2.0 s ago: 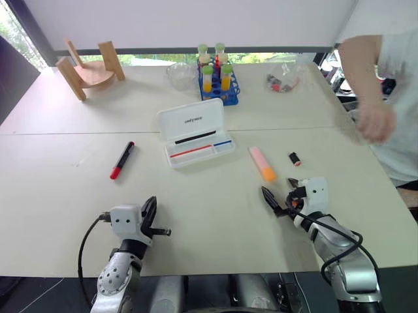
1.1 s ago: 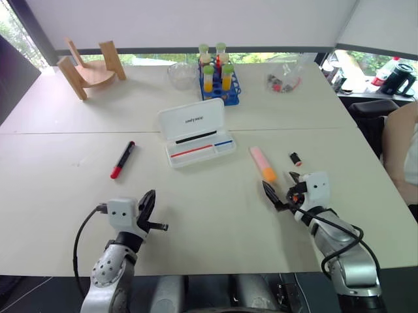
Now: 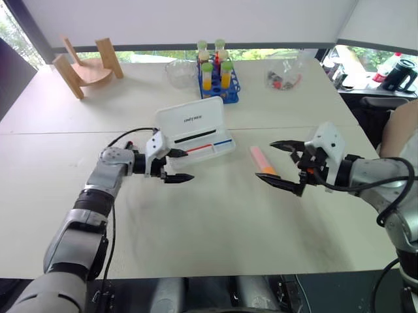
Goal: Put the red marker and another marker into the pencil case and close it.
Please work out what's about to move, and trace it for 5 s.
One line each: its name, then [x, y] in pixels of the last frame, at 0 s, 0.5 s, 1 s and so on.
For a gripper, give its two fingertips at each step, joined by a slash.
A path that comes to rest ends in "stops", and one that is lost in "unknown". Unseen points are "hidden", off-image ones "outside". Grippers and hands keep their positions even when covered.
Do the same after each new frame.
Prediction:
white plastic pencil case: [197, 133] [199, 141] [191, 165] [190, 168] stops
red and black marker: [123, 160] [123, 160] [123, 160] [123, 160] [123, 160] [123, 160] [134, 119] [179, 148] [187, 179] stops
left gripper: [188, 154]/[195, 177] [189, 170]/[191, 173] [174, 195]/[176, 199] [171, 186]/[171, 218] [143, 168]/[153, 186] [116, 154]/[137, 158] [138, 111]/[148, 118] [186, 142]/[188, 150] [190, 164]/[188, 180] [156, 149]/[160, 176] [131, 160]/[138, 192]
right gripper: [269, 145]/[255, 174] [268, 143]/[253, 172] [262, 145]/[248, 175] [258, 145]/[246, 174] [255, 149]/[247, 182] [252, 155]/[250, 192] [258, 150]/[252, 186] [264, 149]/[254, 184] [265, 151]/[253, 184] [265, 150]/[246, 166] [263, 151]/[252, 160]

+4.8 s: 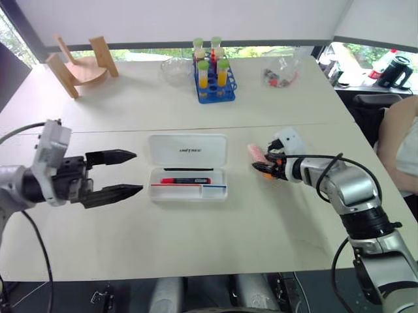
pink and orange highlighter: [261, 162] [259, 151] [199, 176] [174, 189] [175, 192] stops
small black and pink eraser: hidden hidden [291, 155] [291, 155] hidden [291, 155] [286, 154] [257, 166] [224, 184] [215, 188] [215, 193]
left gripper: [137, 155]/[144, 187] [121, 168]/[129, 200] [124, 162]/[132, 196] [127, 161]/[135, 196] [132, 161]/[140, 196] [140, 160]/[147, 195] [145, 159]/[151, 193] [148, 159]/[153, 193] [148, 162]/[155, 196] [148, 165]/[155, 199] [137, 160]/[148, 189]
right gripper: [264, 156]/[251, 164] [261, 144]/[252, 155] [201, 169]/[197, 182] [173, 181]/[171, 197] [194, 148]/[188, 172] [265, 140]/[247, 157] [290, 150]/[277, 157] [254, 163]/[253, 169] [222, 181]/[221, 187] [211, 180]/[210, 197] [219, 165]/[216, 192]

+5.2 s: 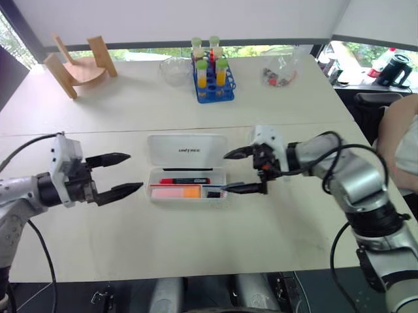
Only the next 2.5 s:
white plastic pencil case: [187, 168] [187, 168] [185, 174] [186, 183] [187, 185] [191, 184]
left gripper: [131, 156]/[144, 183] [131, 132]/[132, 134] [161, 142]/[162, 143] [163, 173]/[163, 175] [166, 180]/[166, 182] [179, 177]/[179, 179]
right gripper: [223, 157]/[220, 188] [244, 142]/[237, 173] [247, 140]/[238, 171] [247, 140]/[238, 172] [246, 143]/[237, 175] [243, 143]/[235, 175]

